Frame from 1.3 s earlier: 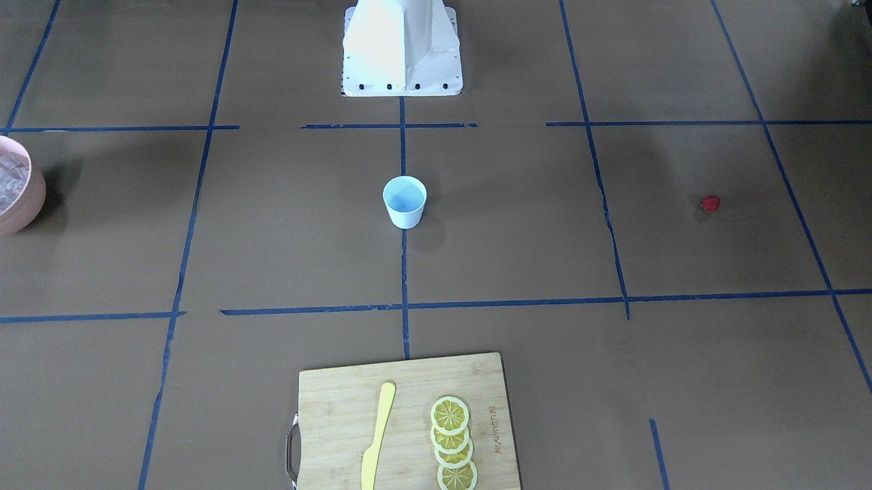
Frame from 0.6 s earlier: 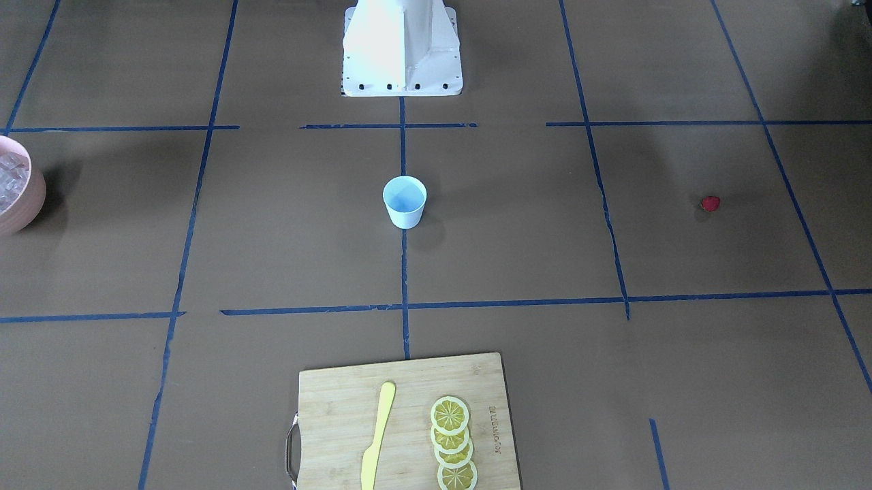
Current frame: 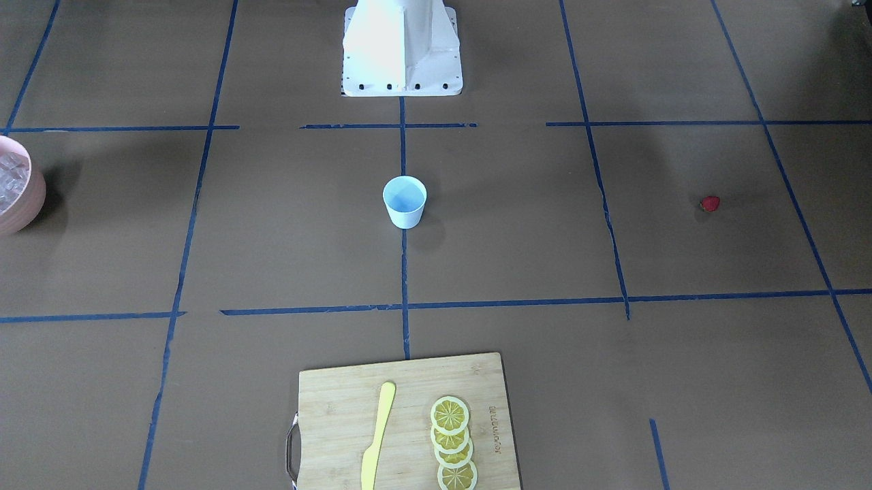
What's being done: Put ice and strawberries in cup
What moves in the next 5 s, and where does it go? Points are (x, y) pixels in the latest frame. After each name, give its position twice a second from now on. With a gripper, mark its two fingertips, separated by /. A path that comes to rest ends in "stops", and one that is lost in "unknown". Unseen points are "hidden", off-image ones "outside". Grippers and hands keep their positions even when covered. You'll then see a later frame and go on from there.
robot's right gripper: outside outside outside outside stops

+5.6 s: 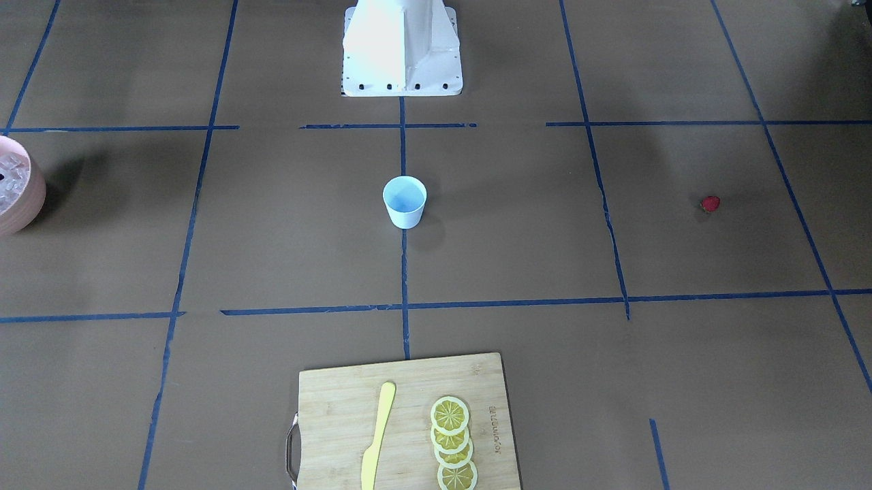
clear ice cube: hidden hidden hidden (371, 178) (387, 191) (404, 205) stops
robot's right gripper: outside (122, 188)/(112, 182) (302, 180)/(288, 174) (394, 185)/(380, 179) (408, 193)/(394, 187) (417, 199)/(394, 188) (395, 197)/(361, 180) (239, 195)/(199, 175) (71, 179)/(22, 165) outside outside

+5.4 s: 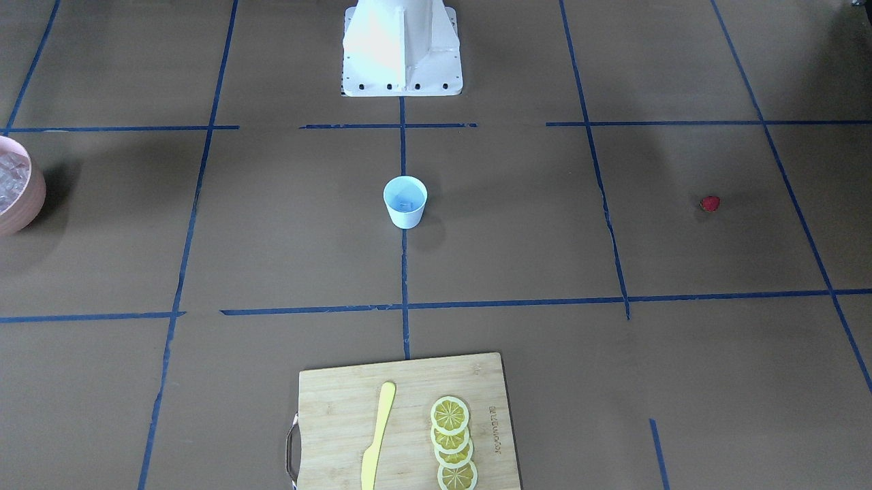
robot's right gripper: outside outside outside outside outside outside outside outside outside outside (60, 186)/(48, 187)

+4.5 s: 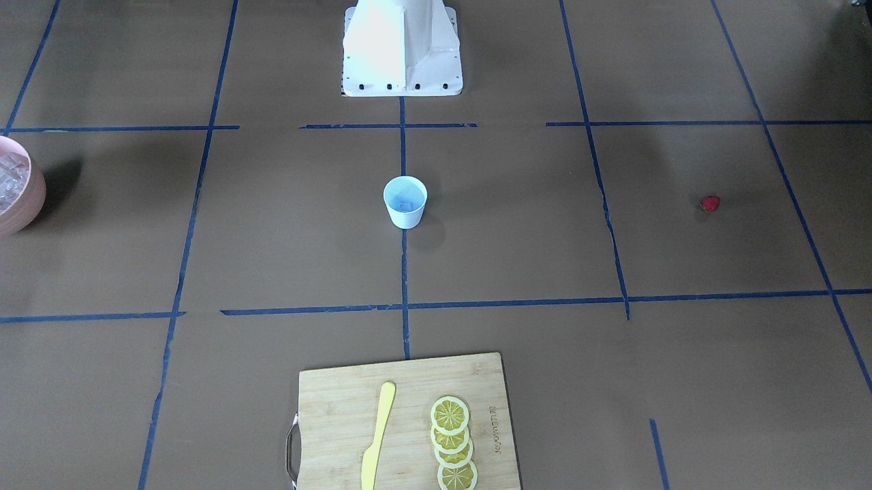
clear ice cube: hidden hidden (192, 189) (286, 180) (376, 172) (403, 186) (404, 194) (403, 202) stops
robot's right gripper: outside (61, 186)/(49, 187) (204, 189)/(193, 189) (327, 170)/(315, 169) (387, 175)/(375, 174) (414, 190)/(402, 189) (426, 193)/(397, 189) (393, 197)/(345, 189) (236, 204)/(184, 200) (69, 192)/(10, 195) outside

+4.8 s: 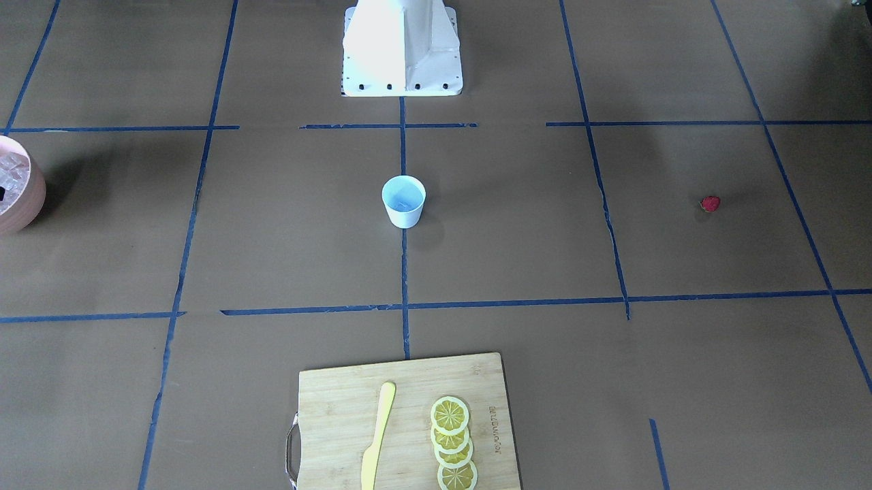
clear ice cube: hidden hidden hidden hidden hidden hidden hidden hidden hidden (210, 166) (350, 172)
robot's right gripper: (2, 196)/outside outside outside outside outside outside outside outside (46, 173)/(34, 172) (238, 164)/(228, 163) (370, 175)/(359, 172)

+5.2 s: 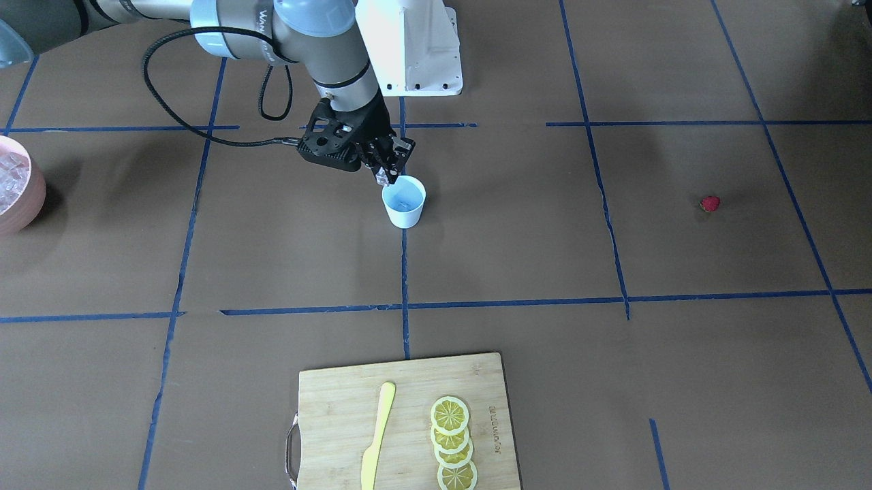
clear ice cube: (383, 177) (391, 188) (399, 200) stops
red strawberry: (710, 203) (710, 203) (710, 203) (710, 203) (710, 203) (710, 203) (710, 203) (708, 202) (706, 202) (629, 179) (536, 151)
robot's left gripper: outside outside outside/(823, 139) (841, 154)/(792, 145) (801, 173)/(751, 167) (759, 200)/(714, 197) (735, 201)/(693, 199) (728, 203)/(689, 201) (709, 204)/(694, 203) (662, 178)/(647, 176) (541, 143)/(525, 142)
robot's right gripper: (395, 183)/(384, 180) (408, 189)/(397, 187) (420, 195)/(386, 185) (426, 192)/(383, 180) (313, 179)/(266, 166) (155, 169)/(106, 160) (128, 168)/(78, 161) (126, 169)/(77, 161) (127, 171)/(77, 163) (123, 172)/(74, 164) (96, 172)/(45, 166)

